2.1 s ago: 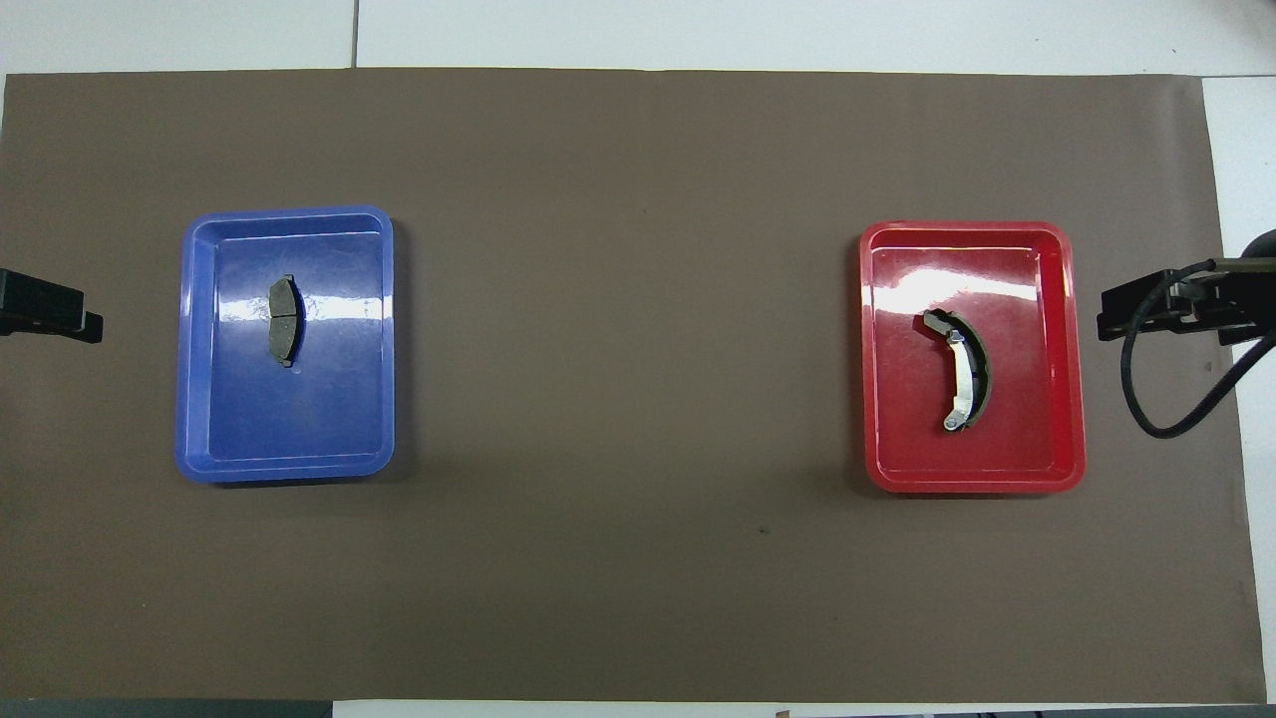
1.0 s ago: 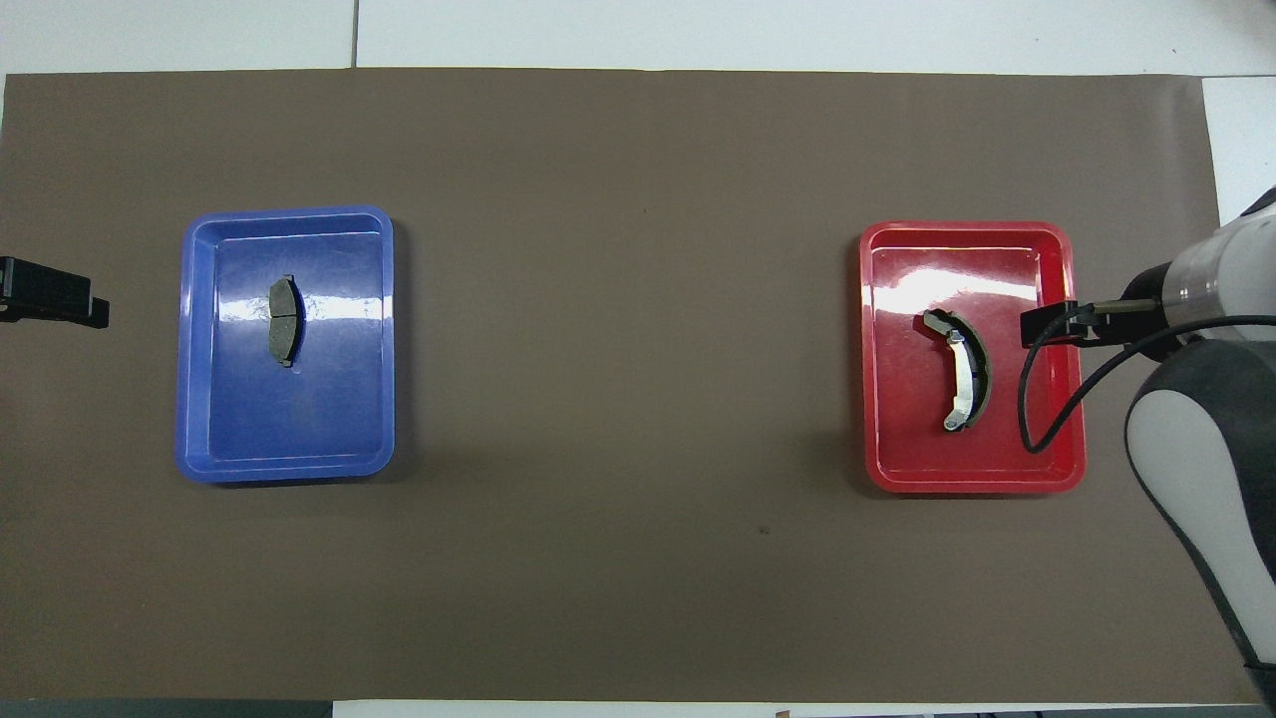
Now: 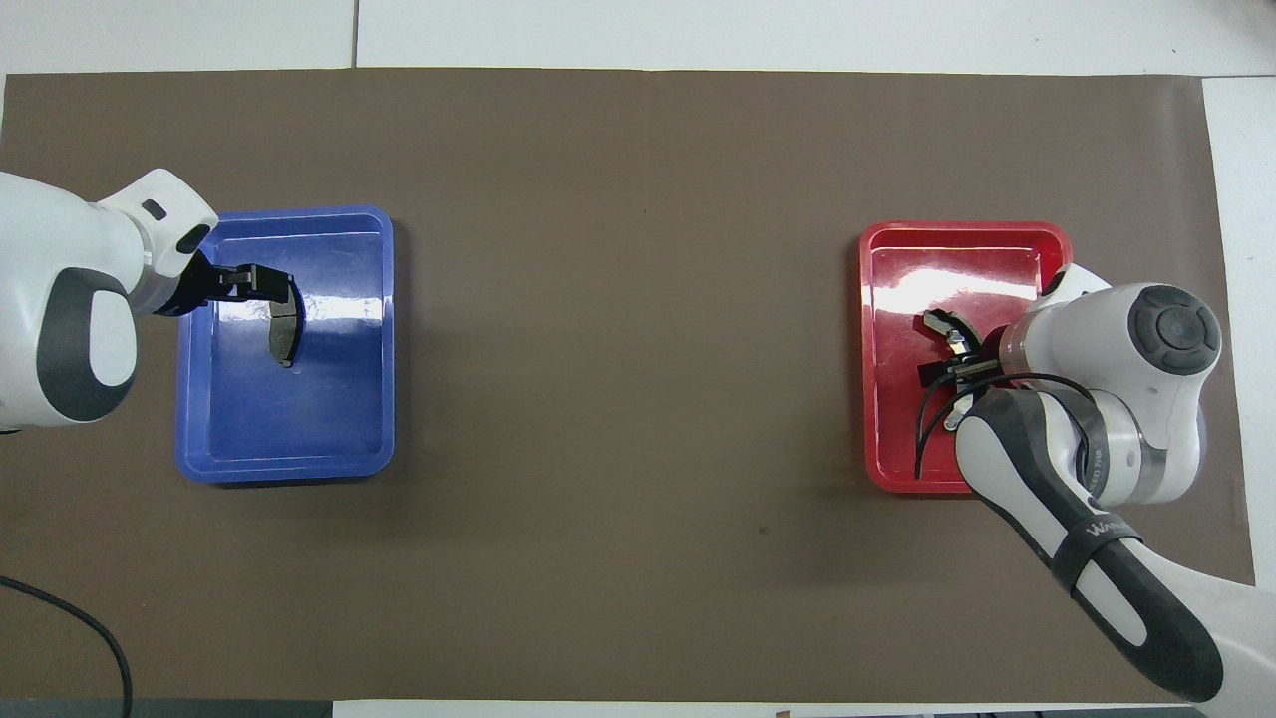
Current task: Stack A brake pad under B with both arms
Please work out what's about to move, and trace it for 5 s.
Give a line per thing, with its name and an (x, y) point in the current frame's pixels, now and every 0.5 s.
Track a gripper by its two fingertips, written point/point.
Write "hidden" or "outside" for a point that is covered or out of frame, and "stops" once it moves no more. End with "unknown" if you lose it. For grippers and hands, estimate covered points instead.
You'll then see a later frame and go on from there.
small dark grey brake pad: (285, 321) (285, 321) (285, 321) (273, 319) (373, 310) (455, 318) (524, 328) (582, 337) (613, 345) (627, 347) (628, 347)
curved silver and black brake shoe: (959, 369) (959, 369) (969, 367) (873, 322) (752, 316) (665, 324) (661, 327) (666, 325) (696, 318) stops
robot's left gripper: (272, 287)/(197, 292) (316, 312)/(250, 316) (306, 314)/(260, 316) (285, 313)/(255, 315) (395, 303)/(364, 303) (457, 305)/(426, 306) (547, 317)/(517, 318) (592, 324)/(563, 325) (620, 328)/(593, 328) (651, 327)/(588, 326) (532, 296)/(461, 300)
robot's right gripper: (998, 361)/(930, 374) (994, 369)/(947, 379) (994, 373)/(963, 376) (898, 331)/(863, 329) (767, 325)/(733, 320) (688, 330)/(656, 326) (683, 333)/(651, 329) (690, 331)/(658, 328) (725, 320)/(693, 318) stops

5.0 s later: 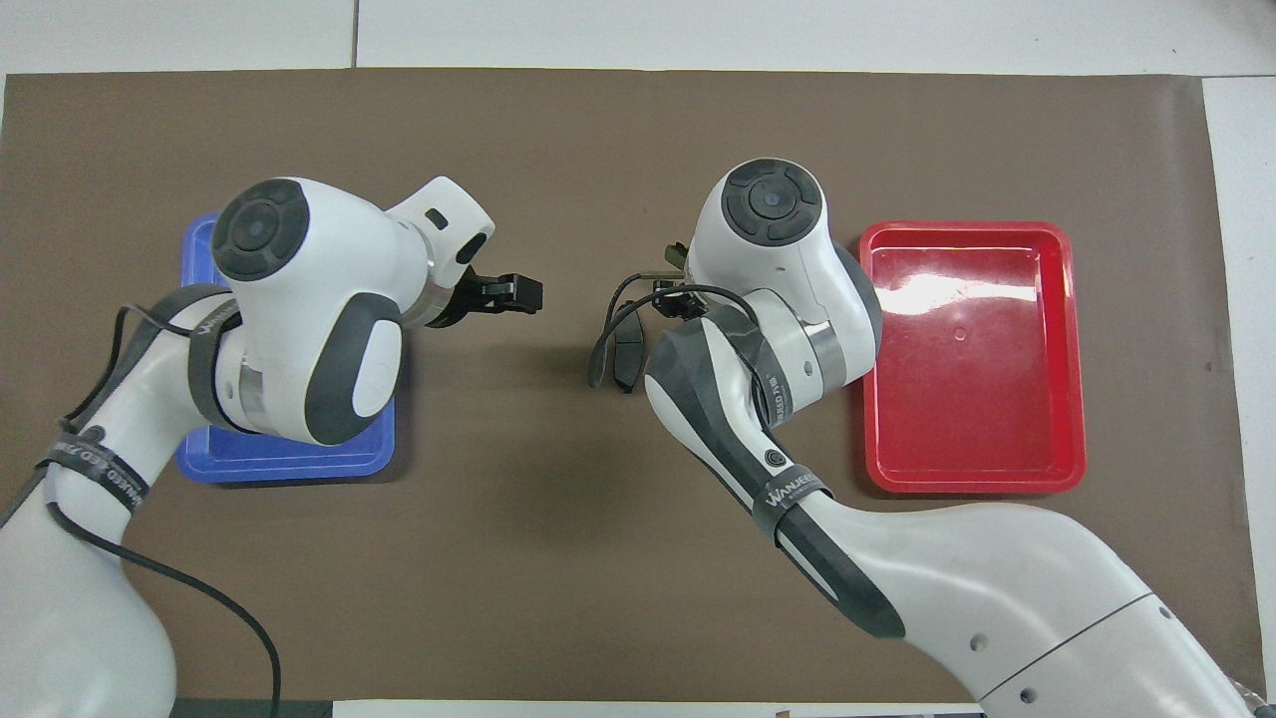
curved silver and black brake shoe: (698, 317) (651, 334) (644, 341) (644, 341) (639, 343) stops
robot's left gripper: (521, 295)/(450, 300) (326, 291)/(248, 296) (168, 281)/(71, 284) (132, 310)/(29, 314) (131, 322)/(29, 326) stops
robot's right gripper: (723, 319)/(690, 317) (667, 352)/(636, 345) (670, 355)/(639, 349) (669, 353)/(638, 348) (663, 356)/(632, 352) (672, 357)/(618, 349) (708, 327)/(639, 313) (962, 281)/(873, 266) (1173, 317)/(1068, 304) (1175, 316)/(1066, 309) (1185, 316)/(1075, 308)

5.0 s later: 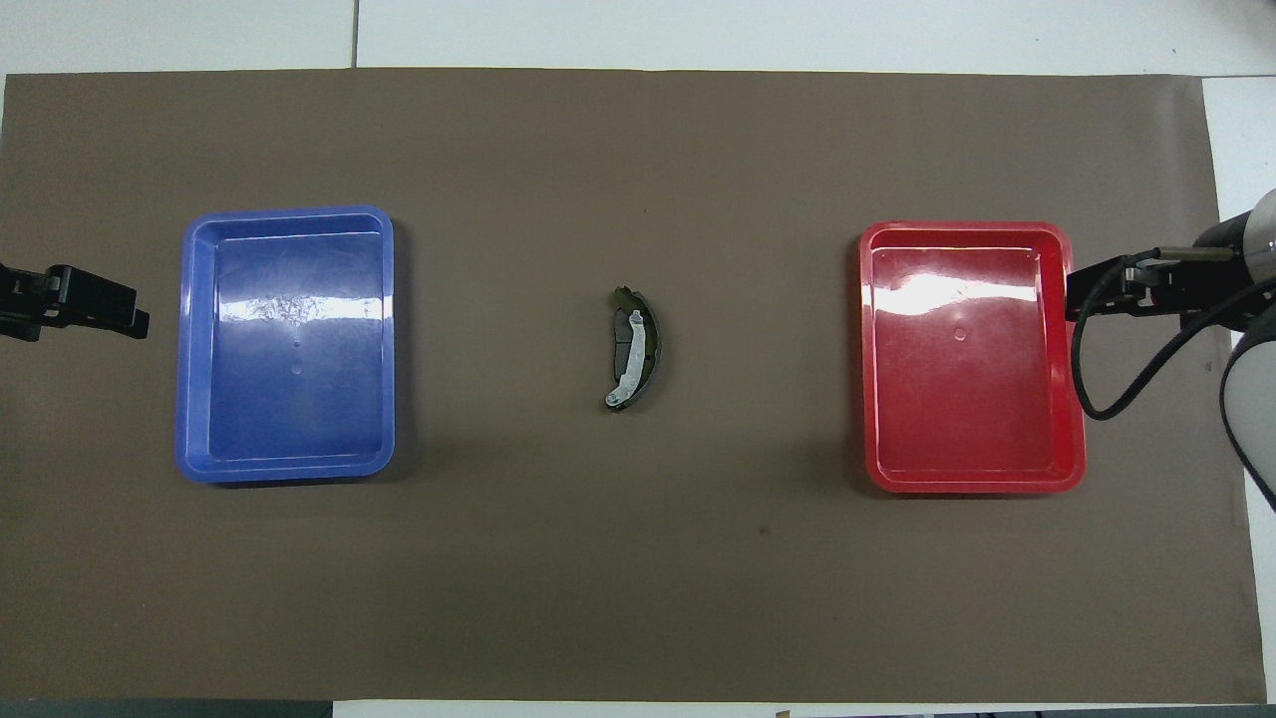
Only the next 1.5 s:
robot's right gripper: (1186, 316)/(1076, 308) (1207, 309)/(1094, 300) (1230, 310)/(1112, 300) (1235, 316)/(1115, 307)

